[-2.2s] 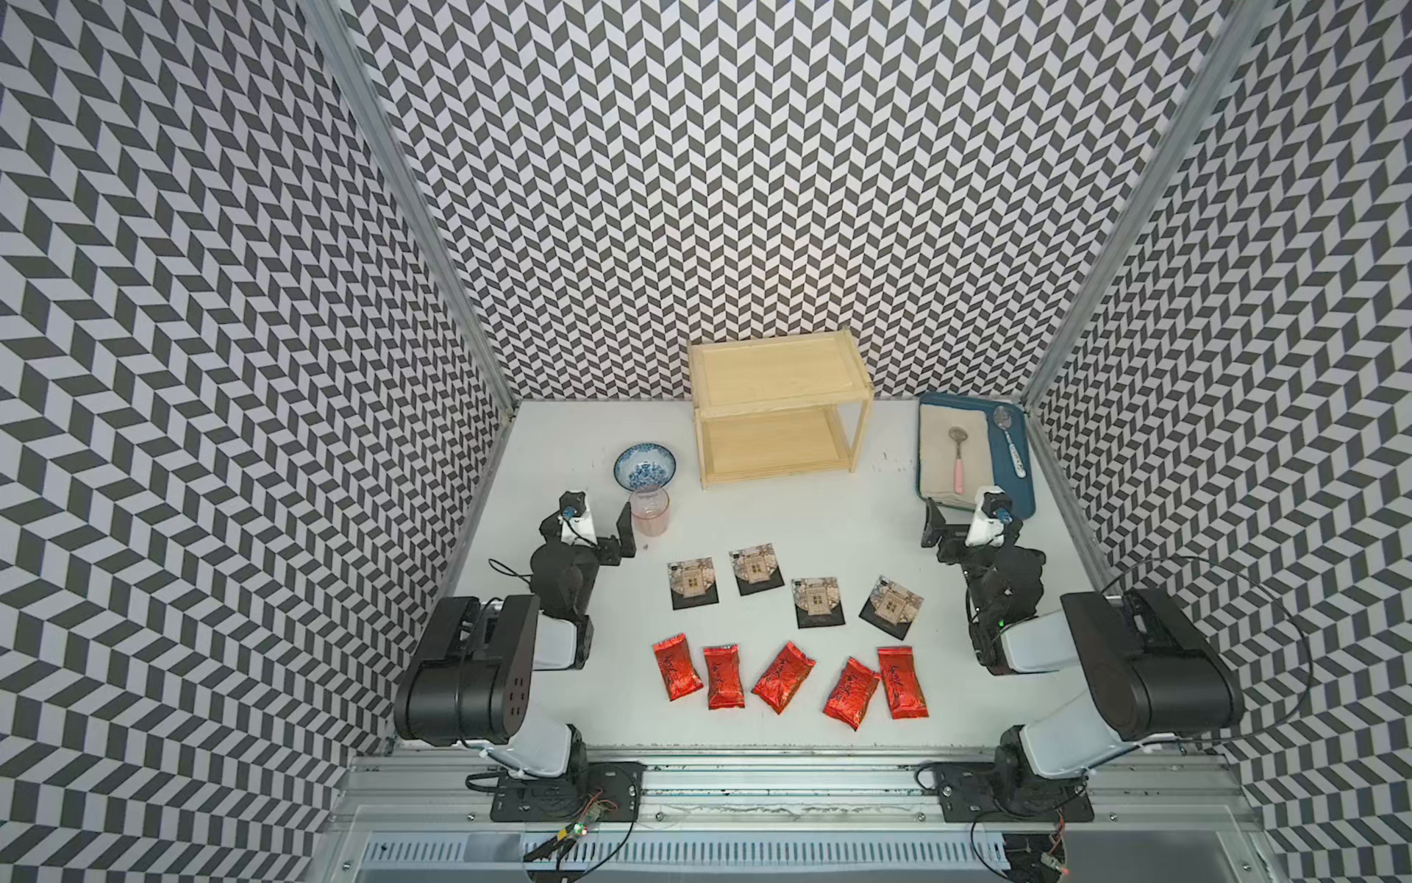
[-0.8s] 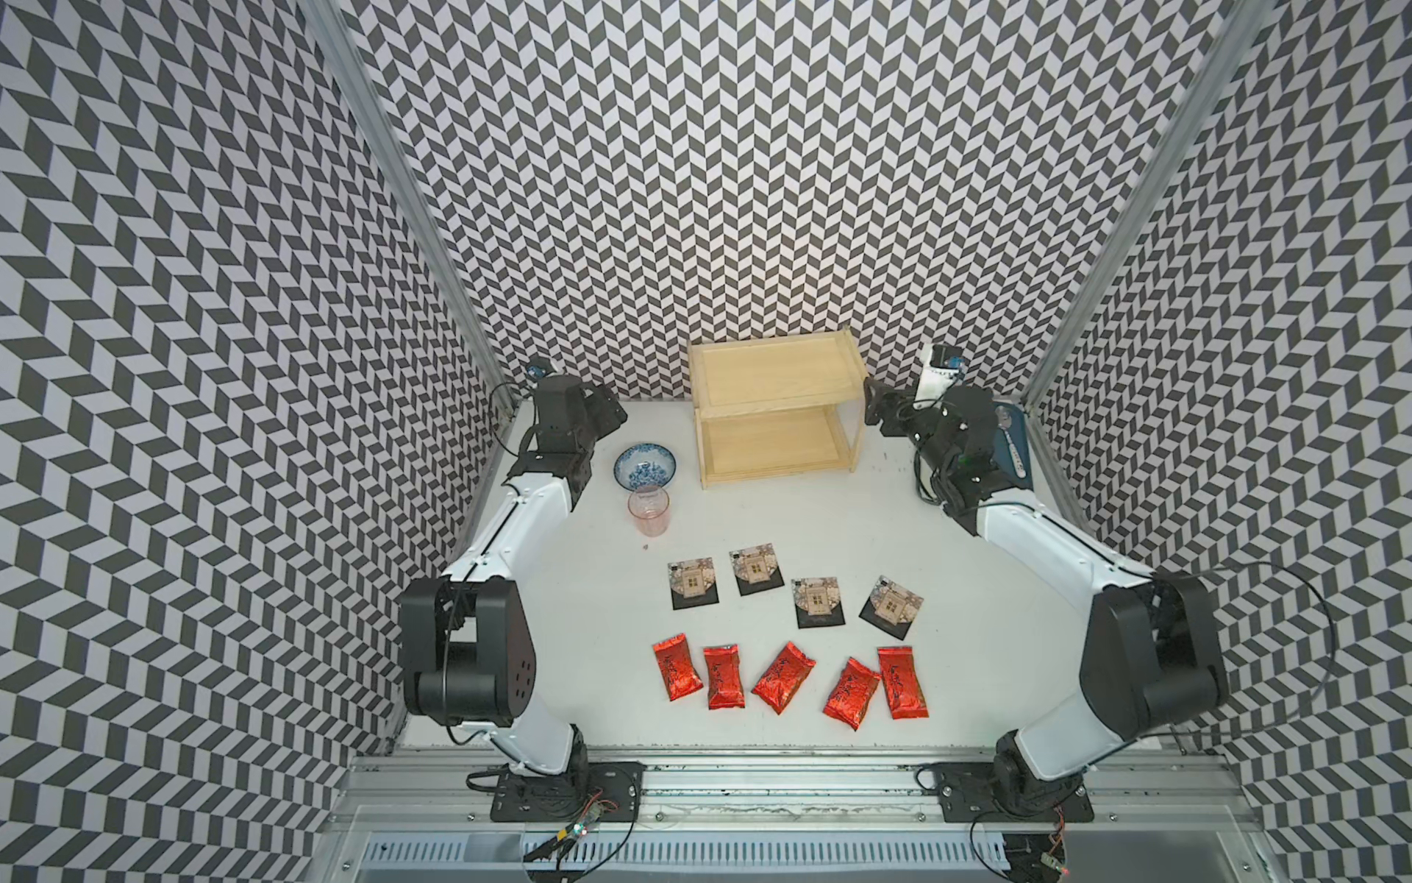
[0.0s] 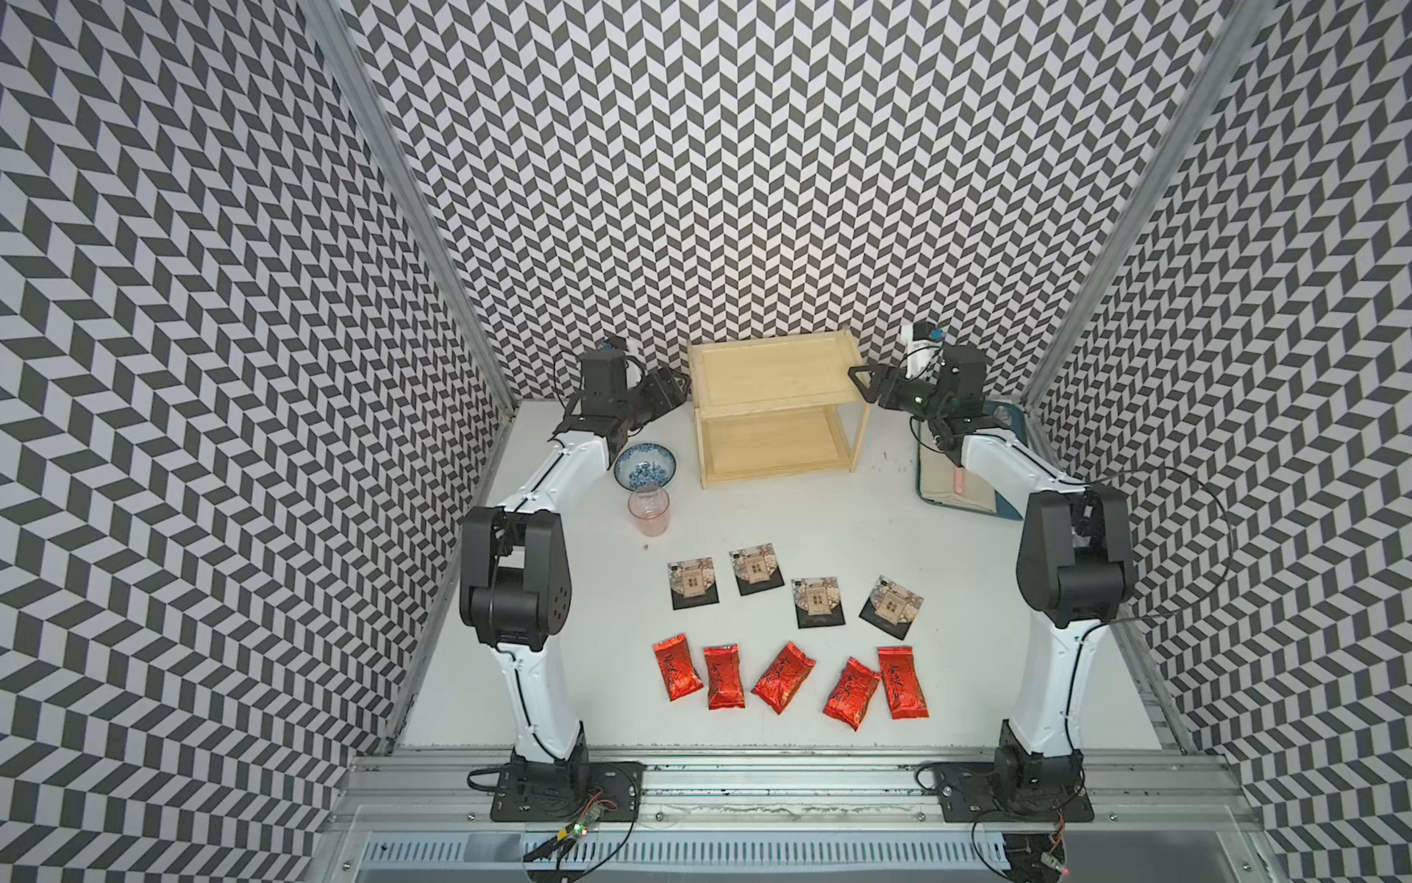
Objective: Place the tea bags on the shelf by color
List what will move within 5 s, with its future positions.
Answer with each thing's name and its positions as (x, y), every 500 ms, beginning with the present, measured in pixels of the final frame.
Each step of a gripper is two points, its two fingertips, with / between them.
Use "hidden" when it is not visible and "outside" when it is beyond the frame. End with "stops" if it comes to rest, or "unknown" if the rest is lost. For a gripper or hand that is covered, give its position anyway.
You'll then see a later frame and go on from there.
left gripper: (688, 375)/(691, 389) (714, 386)/(713, 395) (725, 406)/(722, 414) (724, 411)/(722, 420) (721, 405)/(719, 414) (721, 403)/(719, 412) (720, 406)/(719, 414) (723, 429)/(721, 439) (731, 469)/(729, 480) (752, 536)/(750, 547) (752, 543)/(750, 554)
right gripper: (849, 369)/(849, 377) (854, 384)/(854, 393) (863, 394)/(863, 403) (872, 399)/(872, 407) (866, 397)/(866, 406) (860, 401)/(860, 409) (862, 411)/(862, 420) (870, 440)/(870, 449) (866, 488)/(866, 497) (811, 570)/(811, 579) (791, 571)/(791, 580)

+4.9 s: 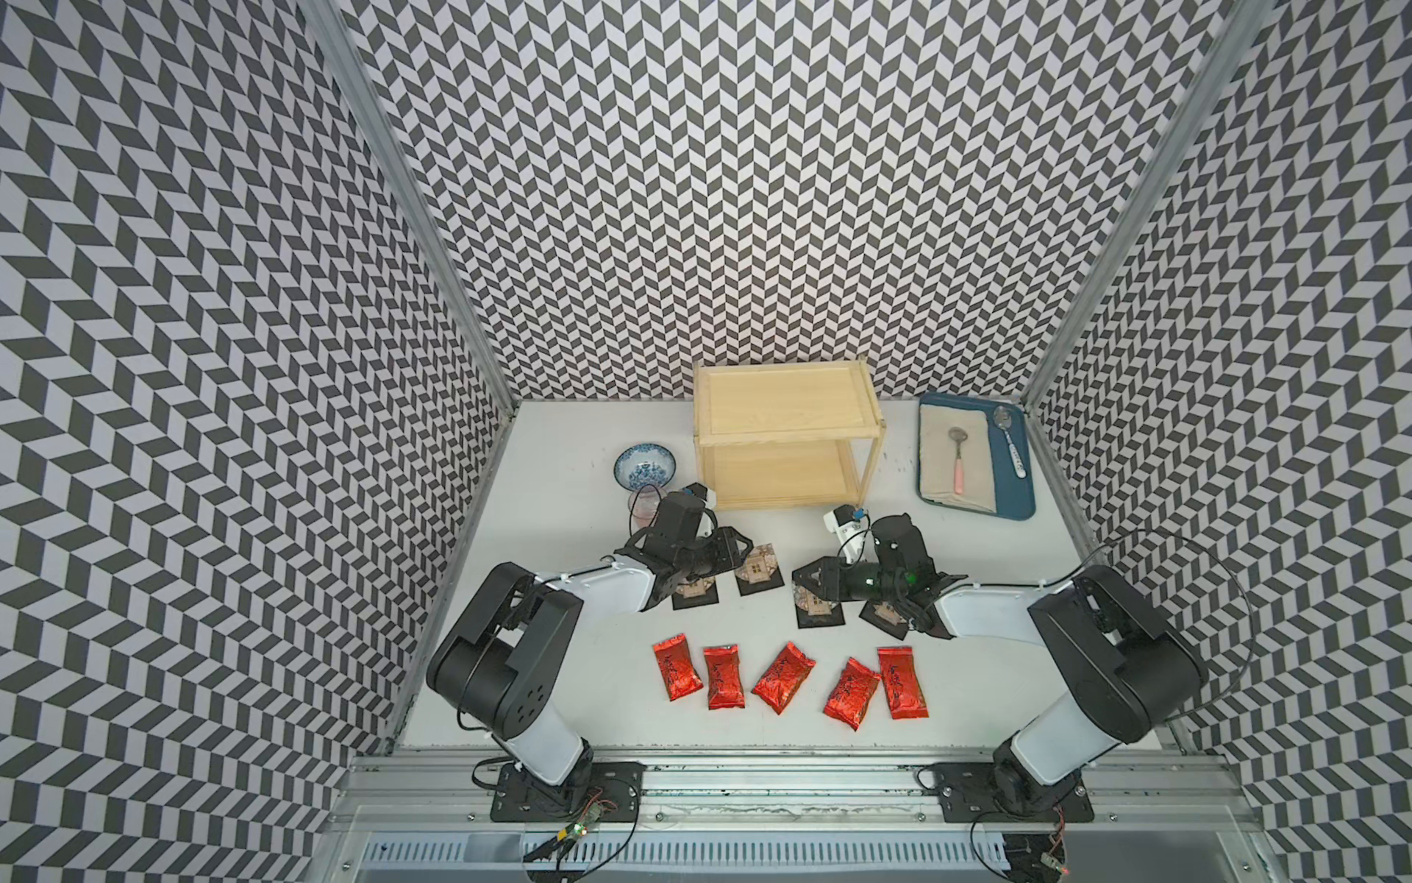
black and beige tea bag: (757, 570) (757, 570) (757, 570) (757, 566) (758, 563) (765, 558) (792, 548) (795, 529) (778, 471) (735, 413) (717, 413)
left gripper: (752, 541)/(750, 552) (752, 552)/(750, 561) (755, 563)/(752, 570) (756, 569)/(754, 575) (756, 570)/(754, 576) (754, 558)/(752, 565) (748, 507)/(746, 516) (723, 479)/(721, 488) (678, 446)/(677, 457) stops
right gripper: (792, 572)/(792, 581) (788, 567)/(788, 576) (781, 567)/(783, 576) (777, 572)/(778, 578) (776, 572)/(778, 576) (782, 566)/(782, 571) (799, 553)/(799, 558) (804, 538)/(804, 543) (787, 482)/(787, 486) (741, 422)/(741, 426) (726, 422)/(726, 426)

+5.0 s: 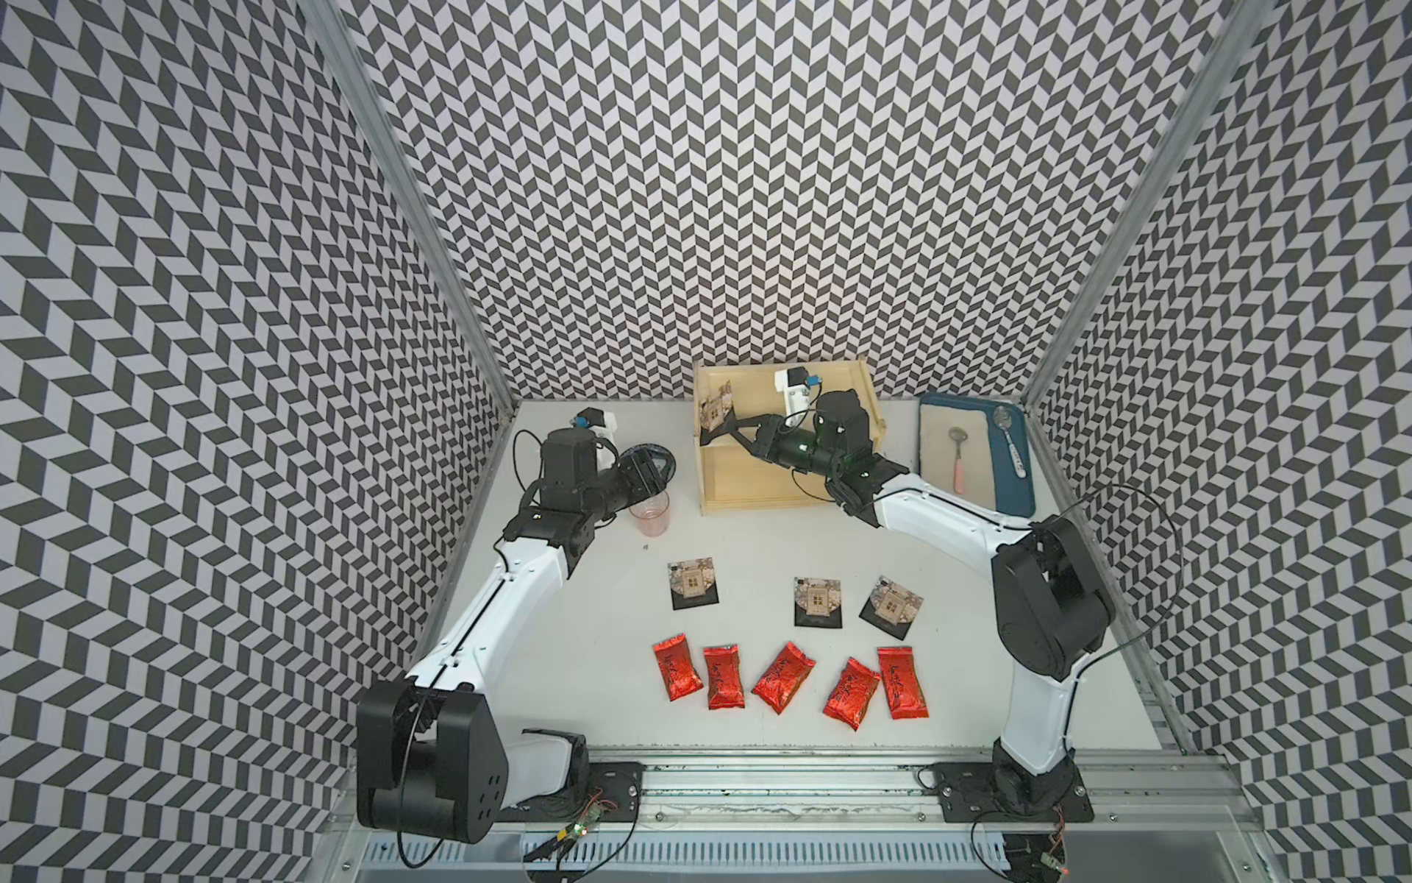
left gripper: (671, 453)/(675, 464) (671, 453)/(675, 464) (672, 454)/(676, 464) (673, 455)/(677, 464) (673, 455)/(677, 464) (714, 491)/(716, 499) (755, 528)/(755, 534) (808, 570)/(805, 578) (806, 570)/(804, 578) (803, 576)/(800, 585) (804, 586)/(802, 594)
right gripper: (726, 422)/(726, 426) (730, 415)/(730, 419) (731, 412)/(731, 418) (733, 408)/(733, 417) (730, 408)/(730, 417) (763, 460)/(763, 469) (797, 512)/(797, 521) (827, 594)/(830, 609) stops

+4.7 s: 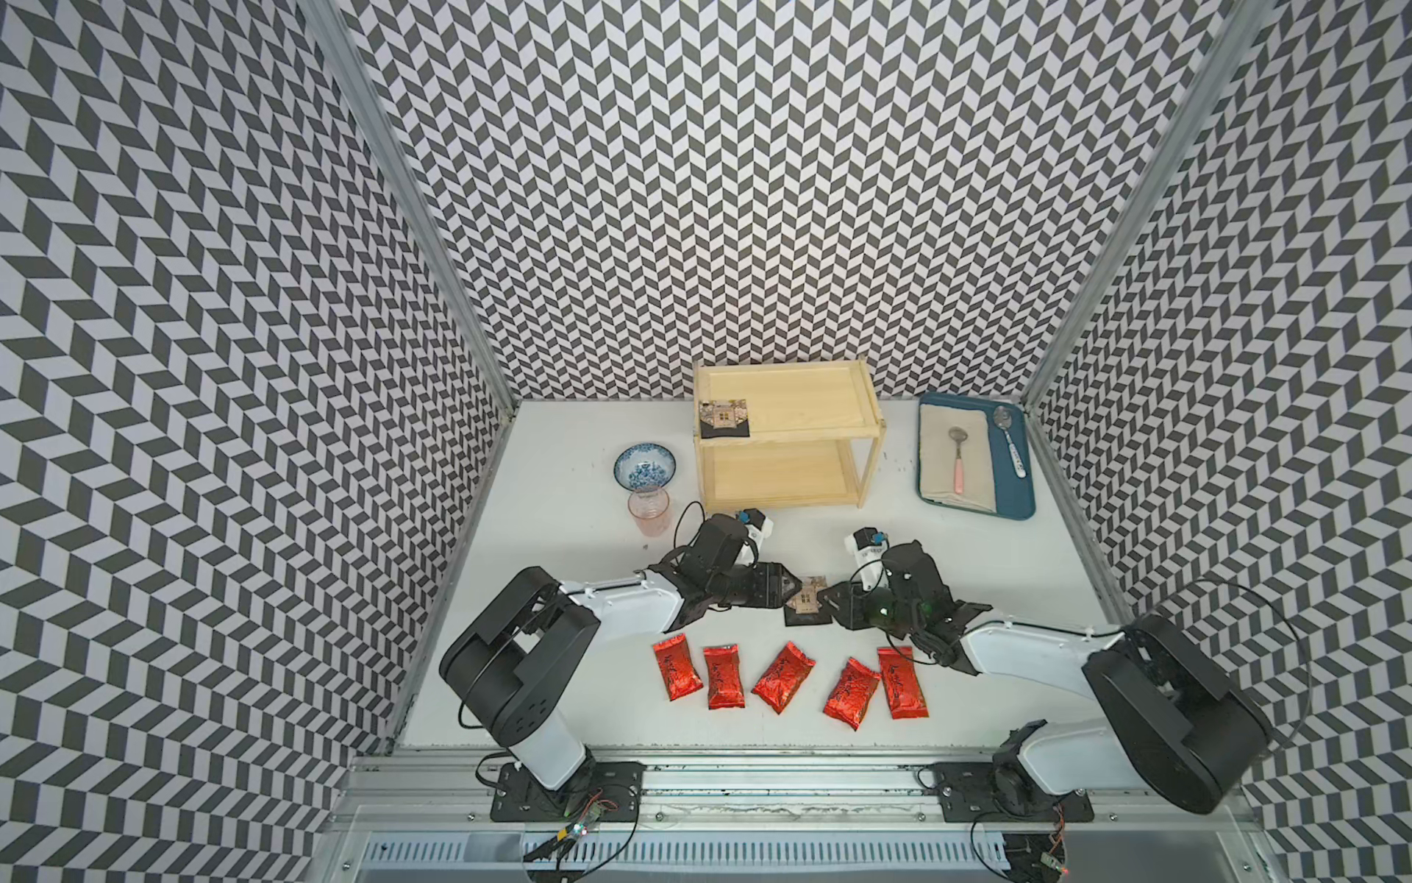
black and beige tea bag: (808, 600) (808, 600) (808, 600) (809, 599) (808, 595) (811, 560) (811, 499) (783, 426) (777, 408) stops
left gripper: (801, 581)/(799, 589) (806, 589)/(804, 598) (810, 594)/(808, 603) (811, 594)/(809, 603) (810, 596)/(808, 603) (774, 555)/(772, 563) (738, 518)/(736, 526) stops
right gripper: (816, 592)/(819, 600) (823, 597)/(825, 606) (828, 599)/(830, 608) (825, 601)/(825, 610) (821, 597)/(821, 603) (827, 563)/(827, 567) (830, 506)/(830, 510) (800, 430)/(800, 434) (792, 410)/(792, 415) stops

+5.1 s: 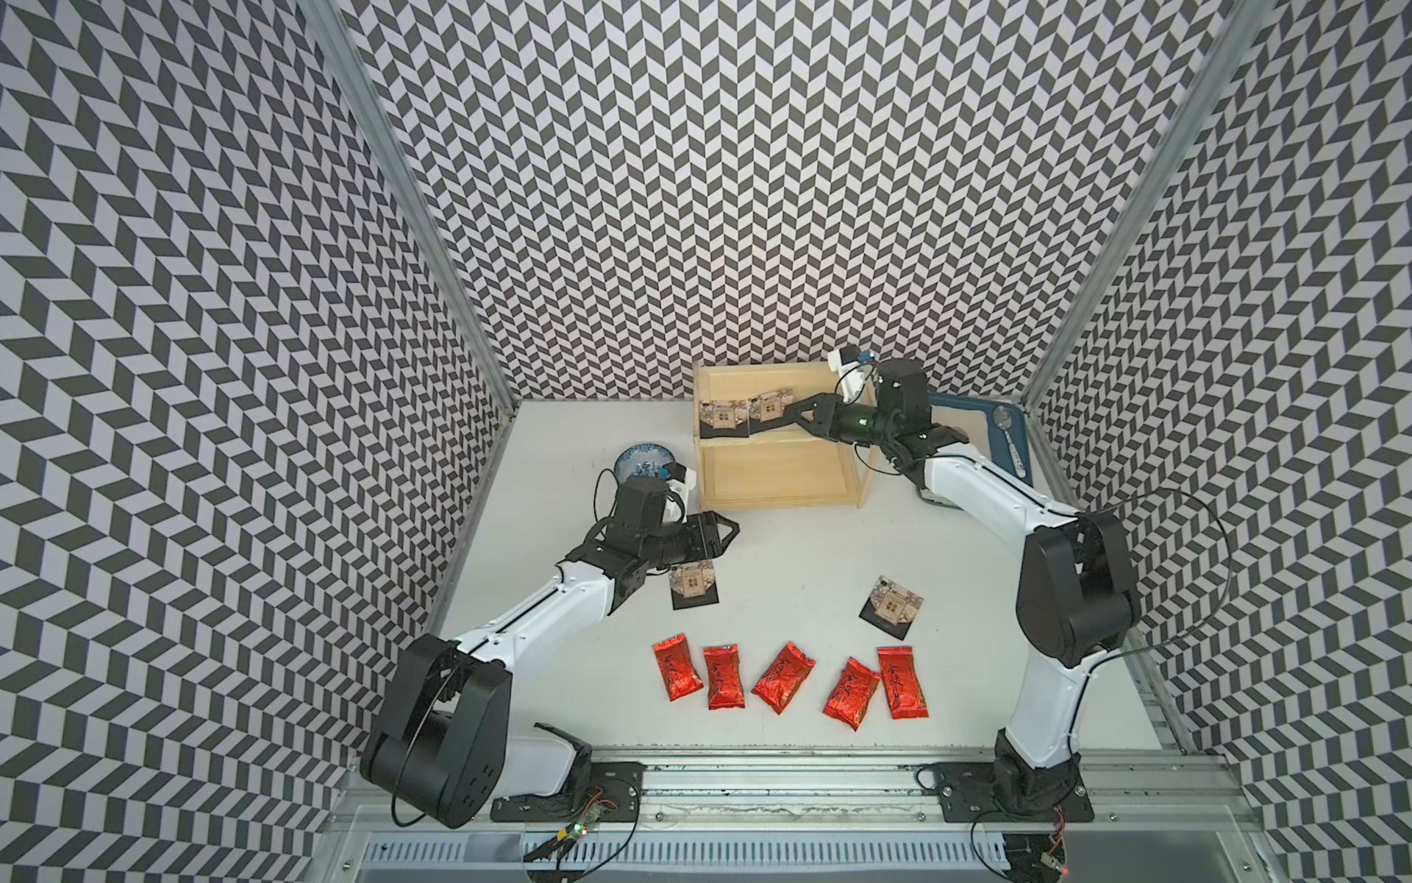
black and beige tea bag: (891, 607) (891, 607) (891, 607) (891, 607) (891, 607) (891, 607) (891, 607) (871, 605) (840, 602) stops
left gripper: (739, 523)/(737, 532) (739, 523)/(737, 532) (739, 523)/(737, 532) (738, 523)/(735, 532) (749, 538)/(747, 547) (761, 549)/(759, 558) (766, 556)/(763, 565) (766, 558)/(763, 567) (769, 560)/(767, 569) (772, 562)/(769, 570) (783, 557)/(781, 566)
right gripper: (785, 406)/(785, 413) (785, 404)/(785, 413) (788, 400)/(788, 408) (818, 423)/(818, 432) (845, 505)/(846, 515) (864, 568)/(867, 582) (871, 596)/(876, 611) (856, 594)/(860, 607) (825, 587)/(829, 599) (804, 582)/(806, 591) (803, 570)/(805, 579)

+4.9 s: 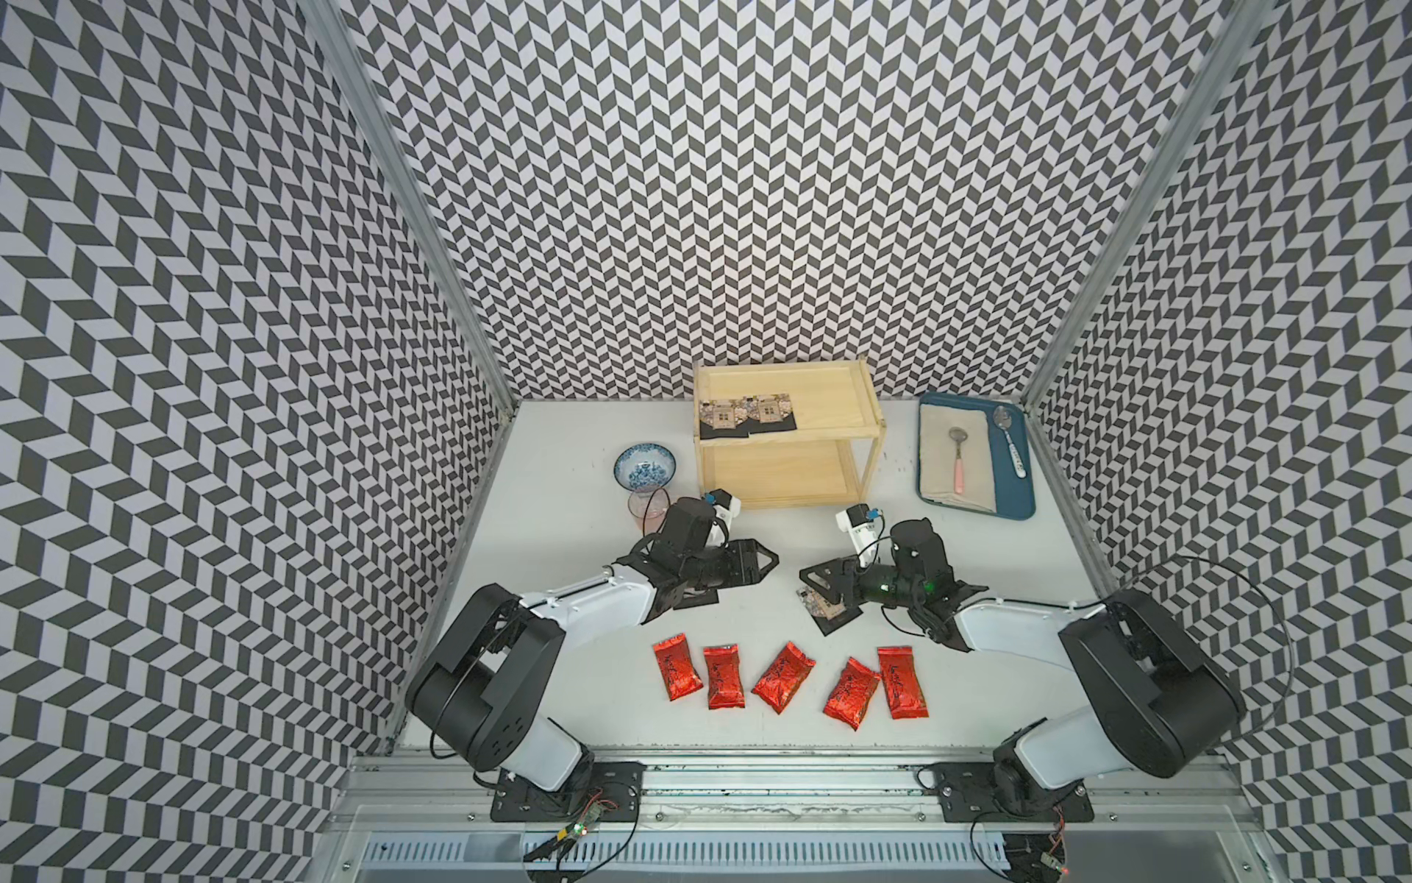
black and beige tea bag: (830, 603) (830, 603) (830, 603) (830, 603) (831, 603) (832, 603) (841, 581) (850, 498) (839, 412) (822, 393) (816, 396)
left gripper: (779, 556)/(777, 565) (799, 562)/(797, 571) (814, 574)/(812, 581) (832, 583)/(830, 589) (829, 587)/(827, 594) (827, 589)/(825, 596) (811, 554)/(809, 562) (786, 519)/(784, 528) (777, 525)/(774, 534) stops
right gripper: (799, 570)/(801, 578) (823, 574)/(824, 583) (845, 581)/(845, 589) (854, 587)/(854, 596) (845, 589)/(847, 597) (843, 591)/(844, 598) (855, 573)/(855, 578) (865, 493)/(865, 497) (854, 407)/(854, 411) (834, 387)/(834, 391) (829, 389)/(829, 395)

